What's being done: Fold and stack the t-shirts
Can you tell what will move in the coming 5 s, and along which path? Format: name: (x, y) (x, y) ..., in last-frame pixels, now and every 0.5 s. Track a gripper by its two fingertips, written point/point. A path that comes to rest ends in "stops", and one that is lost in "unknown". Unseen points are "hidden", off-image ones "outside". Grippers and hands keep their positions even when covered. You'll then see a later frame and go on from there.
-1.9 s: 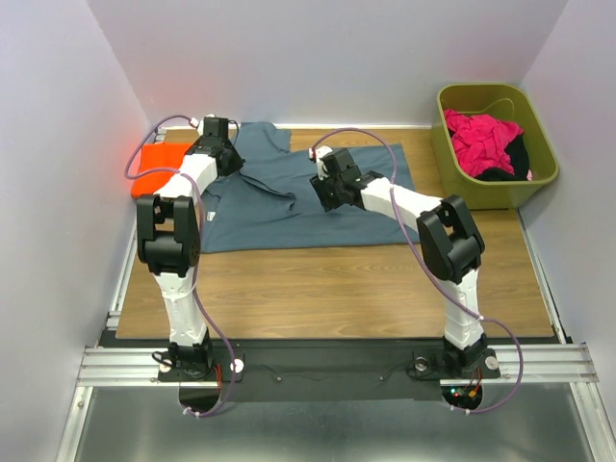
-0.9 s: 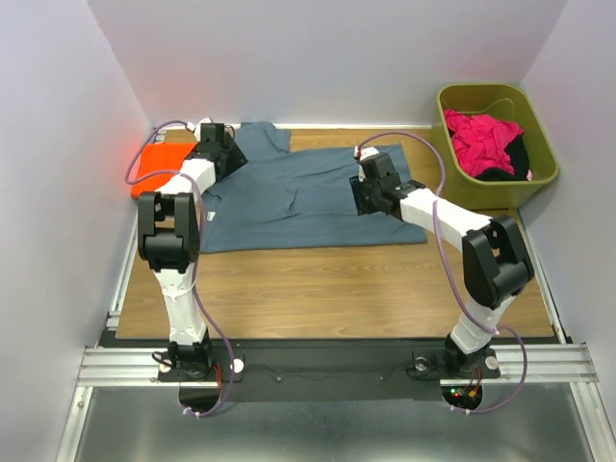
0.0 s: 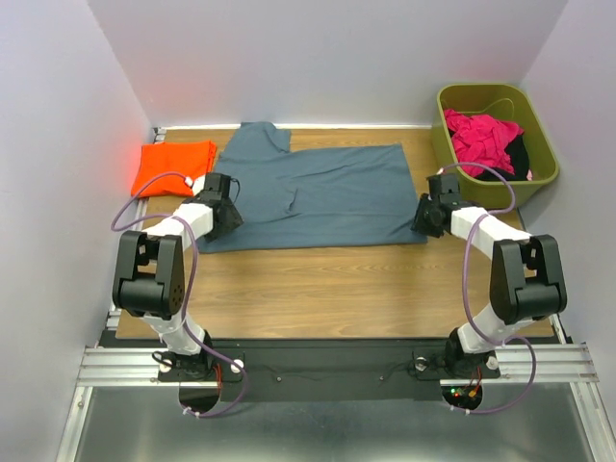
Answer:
blue-gray t-shirt: (312, 194) (311, 203) (311, 207) (311, 207) (314, 217) (316, 224) (316, 224) (316, 231) (317, 242) stops
robot's left gripper: (218, 236)/(235, 226) (208, 252)/(222, 241) (203, 262)/(220, 247) (221, 246)/(237, 235) (223, 264)/(235, 251) (213, 271)/(228, 253) (211, 209)/(230, 199) (212, 231)/(230, 222) (201, 231)/(223, 222) (208, 206)/(224, 203) (212, 200)/(227, 197)
robot's right gripper: (413, 229)/(421, 231) (424, 248)/(428, 251) (433, 246)/(437, 250) (409, 248)/(410, 249) (426, 270)/(427, 271) (429, 249)/(433, 253) (393, 206)/(398, 207) (398, 224)/(403, 226) (401, 221)/(411, 223) (401, 202)/(413, 204) (402, 197)/(414, 199)

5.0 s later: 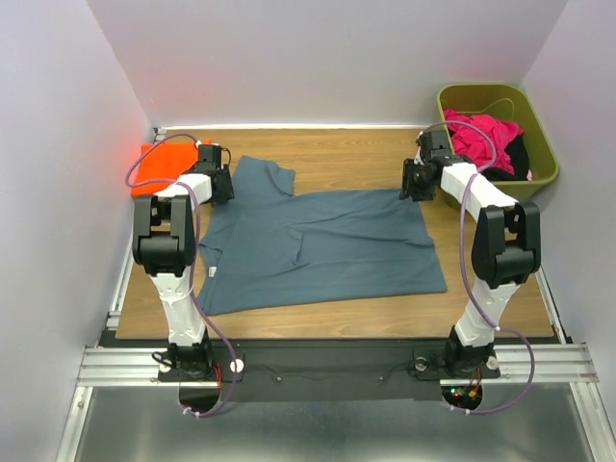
robot's left gripper: (212, 200)/(227, 197) (220, 197)/(225, 197) (223, 197)/(223, 197) (223, 197)/(223, 197) (223, 197)/(223, 197) (223, 197)/(223, 197) (223, 193)/(223, 193) (223, 189)/(223, 189) (220, 185)/(220, 185) (217, 189)/(217, 189) (212, 196)/(212, 196)
robot's right gripper: (402, 197)/(414, 199) (407, 194)/(419, 194) (405, 189)/(417, 188) (402, 187)/(413, 185) (403, 184)/(414, 183) (405, 181)/(406, 181) (408, 178)/(408, 178) (410, 178)/(410, 178) (413, 167)/(413, 167) (417, 174)/(417, 174) (421, 180)/(421, 180)

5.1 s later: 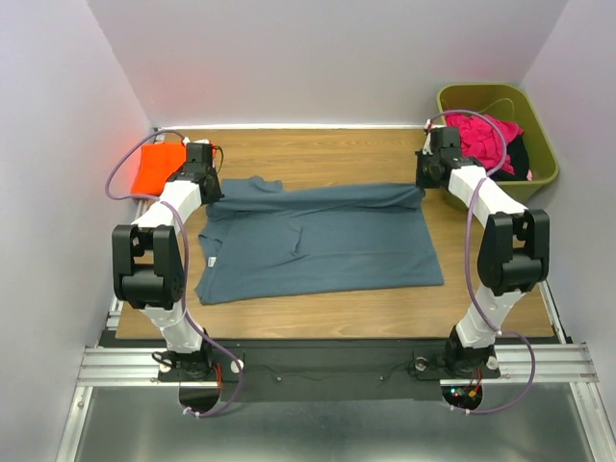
blue-gray t-shirt: (318, 240) (317, 246) (316, 250) (316, 251) stops
robot's left gripper: (211, 199)/(211, 199) (209, 212)/(209, 212) (211, 232)/(211, 232) (209, 237)/(209, 237) (193, 237)/(218, 226) (199, 212)/(221, 205) (206, 205)/(223, 201) (209, 202)/(224, 198) (221, 198)/(221, 198) (218, 206)/(218, 206) (215, 222)/(215, 222)
robot's right gripper: (422, 183)/(422, 183) (423, 197)/(423, 197) (421, 212)/(421, 212) (420, 221)/(420, 221) (409, 212)/(422, 216) (339, 182)/(351, 183) (291, 192)/(301, 193) (273, 200)/(280, 201) (271, 206)/(271, 206) (273, 206)/(273, 206) (278, 214)/(278, 214)

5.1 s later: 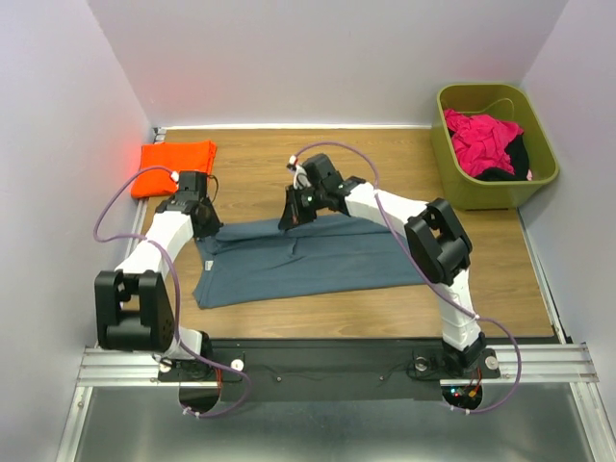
blue-gray t-shirt: (317, 256) (317, 256) (317, 256) (317, 256) (317, 256) (316, 255) (316, 249) (316, 249) (313, 248) stops
robot's left gripper: (213, 232)/(213, 232) (213, 252)/(213, 252) (219, 274)/(219, 274) (214, 279)/(225, 272) (200, 253)/(220, 240) (209, 237)/(218, 232) (200, 230)/(212, 222) (222, 218)/(237, 211) (223, 244)/(236, 237) (216, 240)/(233, 232) (196, 228)/(220, 215)
robot's right gripper: (278, 228)/(278, 228) (285, 259)/(285, 259) (291, 271)/(291, 271) (289, 275)/(295, 274) (344, 220)/(358, 221) (395, 217)/(405, 220) (408, 209)/(418, 212) (409, 226)/(417, 229) (417, 234)/(420, 235) (429, 234)/(433, 235) (354, 220)/(363, 219)

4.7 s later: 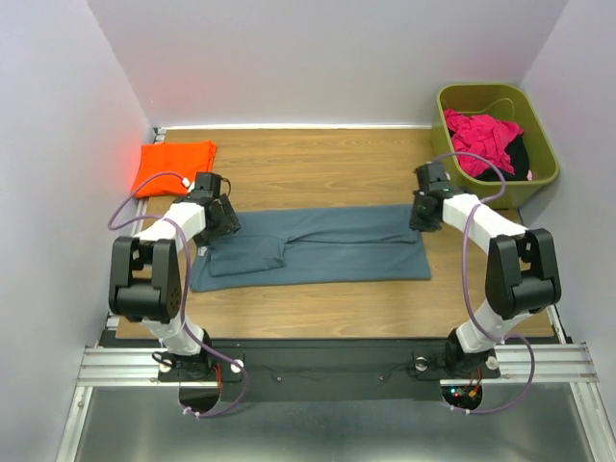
blue-gray t-shirt: (309, 246) (309, 246) (309, 246) (309, 246) (319, 239) (330, 232) stops
robot's left gripper: (210, 241)/(233, 231) (199, 255)/(223, 241) (201, 273)/(225, 256) (204, 241)/(226, 226) (225, 229)/(247, 218) (233, 209)/(256, 198) (223, 247)/(242, 239) (230, 250)/(246, 244) (237, 249)/(245, 247) (242, 249)/(242, 249) (245, 254)/(245, 254)
robot's right gripper: (414, 227)/(419, 228) (307, 238)/(316, 235) (276, 269)/(282, 265) (342, 236)/(351, 235) (397, 231)/(406, 234) (404, 224)/(414, 226) (331, 226)/(339, 225) (306, 248)/(313, 246) stops

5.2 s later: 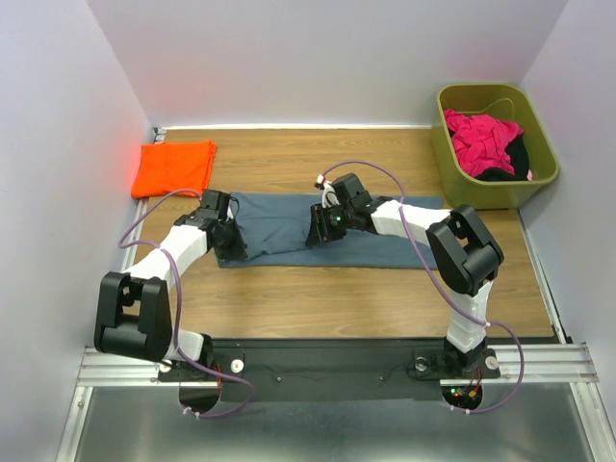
robot's left gripper: (246, 256)/(246, 256) (245, 255)/(245, 255) (244, 255)/(244, 255) (242, 259)/(242, 259) (245, 264)/(245, 264) (242, 254)/(242, 254) (239, 242)/(239, 242) (240, 239)/(240, 239) (237, 247)/(239, 246) (232, 235)/(245, 231) (252, 214)/(271, 208)
robot's right gripper: (305, 245)/(312, 243) (301, 243)/(308, 241) (302, 245)/(303, 244) (307, 245)/(307, 245) (311, 248)/(311, 248) (307, 239)/(307, 239) (309, 239)/(309, 239) (307, 230)/(307, 230) (304, 226)/(306, 226) (307, 220)/(311, 218) (382, 230)/(401, 229)

